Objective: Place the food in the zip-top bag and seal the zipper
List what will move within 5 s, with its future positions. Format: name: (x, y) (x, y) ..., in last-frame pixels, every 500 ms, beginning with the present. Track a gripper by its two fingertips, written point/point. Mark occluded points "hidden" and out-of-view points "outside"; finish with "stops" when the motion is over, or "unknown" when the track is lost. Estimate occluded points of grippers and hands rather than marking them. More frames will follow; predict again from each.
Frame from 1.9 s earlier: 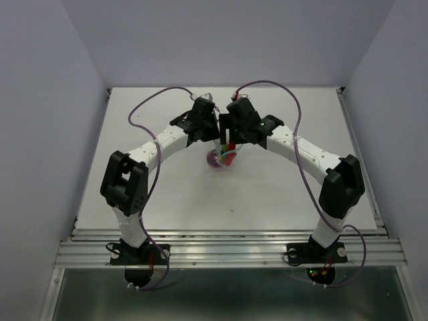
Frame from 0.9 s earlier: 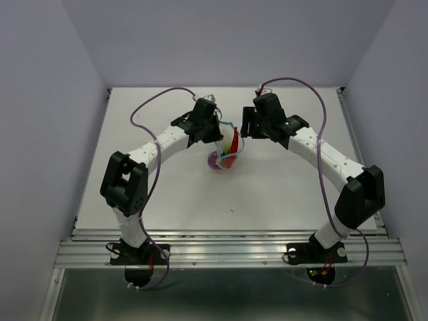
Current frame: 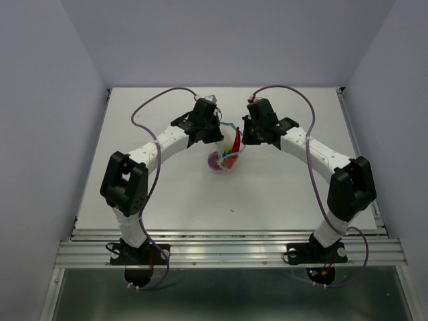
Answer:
clear zip-top bag with blue zipper: (227, 147) (229, 148) (230, 148) (232, 147) (235, 145) (235, 143) (234, 142) (234, 142) (234, 141) (234, 140) (238, 139)
purple onion: (216, 160) (222, 163) (224, 164) (228, 163) (235, 161) (236, 160) (237, 159) (237, 159) (237, 158) (237, 158) (231, 158)
white radish with green leaves: (228, 143) (229, 145) (230, 145) (232, 145) (236, 141) (236, 140) (236, 139) (236, 138) (237, 139) (237, 139) (240, 143)
robot's left gripper: (223, 139)/(223, 139) (215, 136)/(231, 134) (218, 142)/(235, 141) (219, 143)/(228, 142) (216, 146)/(227, 146) (208, 144)/(228, 144) (223, 159)/(238, 164) (223, 159)/(233, 162) (226, 161)/(229, 162) (228, 160)/(228, 160) (227, 149)/(227, 149)
robot's right gripper: (244, 140)/(244, 140) (242, 140)/(242, 140) (241, 139)/(241, 139) (241, 139)/(241, 139) (241, 134)/(241, 134) (241, 131)/(241, 131) (242, 129)/(242, 129) (243, 129)/(243, 129) (244, 129)/(244, 129) (245, 129)/(245, 129) (253, 132)/(253, 132)

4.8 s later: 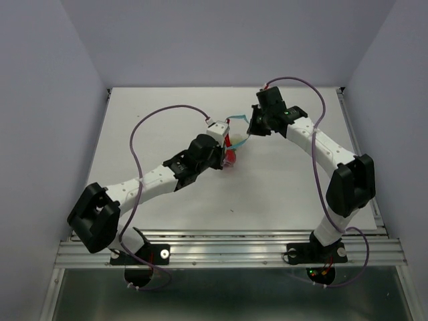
clear zip-top bag with blue zipper: (235, 140) (243, 139) (250, 138) (252, 137) (253, 137) (253, 138) (253, 139) (253, 139) (251, 139) (252, 141) (251, 144)
red chili pepper: (229, 146) (239, 141) (248, 136) (248, 135) (249, 135) (249, 136) (249, 138) (249, 138) (249, 137) (249, 137) (245, 138)
purple onion: (228, 159) (235, 155) (242, 152) (244, 151) (244, 152) (245, 153) (247, 154) (246, 154) (243, 153) (242, 150) (241, 149)
white radish with green leaves: (236, 142) (245, 143) (253, 143) (253, 142) hidden hidden (255, 147) (256, 147) (256, 147) stops
robot's left gripper: (225, 155)/(225, 155) (233, 138)/(233, 138) (237, 140)/(237, 140) (238, 143)/(238, 143) (238, 143)/(238, 143) (239, 142)/(239, 142) (239, 142)/(239, 142) (238, 141)/(238, 141) (234, 137)/(234, 137) (232, 136)/(232, 136) (225, 137)/(225, 137)
robot's right gripper: (249, 132)/(249, 132) (259, 128)/(263, 128) (255, 134)/(271, 117) (254, 151)/(255, 128) (245, 154)/(242, 137) (239, 145)/(238, 131) (237, 142)/(237, 135) (237, 139)/(237, 138) (236, 135)/(236, 133) (237, 134)/(237, 132) (242, 134)/(242, 132)

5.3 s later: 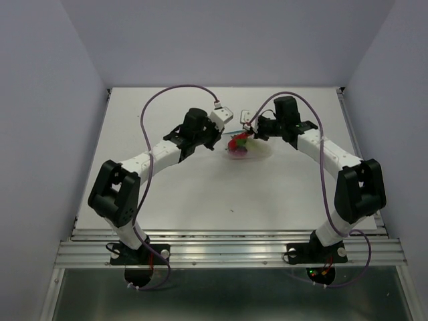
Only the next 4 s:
clear zip-top bag with blue zipper: (248, 144) (241, 143) (237, 142) (240, 137) (238, 149) (232, 160) (227, 153) (229, 148) (229, 148)
red chili pepper: (240, 138) (235, 136) (232, 135) (235, 129) (235, 140) (229, 151) (226, 142) stops
purple onion: (238, 149) (230, 150) (225, 147) (228, 142) (223, 156) (215, 165) (212, 157) (214, 152) (214, 152)
white radish with green leaves: (257, 147) (249, 147) (245, 145) (247, 139) (243, 154) (235, 165) (231, 159) (233, 155) (233, 155)
robot's left gripper: (219, 137)/(219, 137) (211, 134)/(211, 134) (205, 133)/(205, 133) (209, 130)/(209, 130) (211, 139)/(211, 139) (211, 144)/(211, 144) (199, 128)/(214, 128) (193, 122)/(213, 123) (166, 116)/(188, 107)
robot's right gripper: (246, 131)/(247, 130) (258, 128)/(258, 127) (263, 128)/(263, 127) (263, 123)/(264, 122) (264, 140)/(264, 139) (260, 156)/(260, 156) (252, 142)/(253, 142) (251, 139)/(261, 128) (269, 79)/(292, 75)

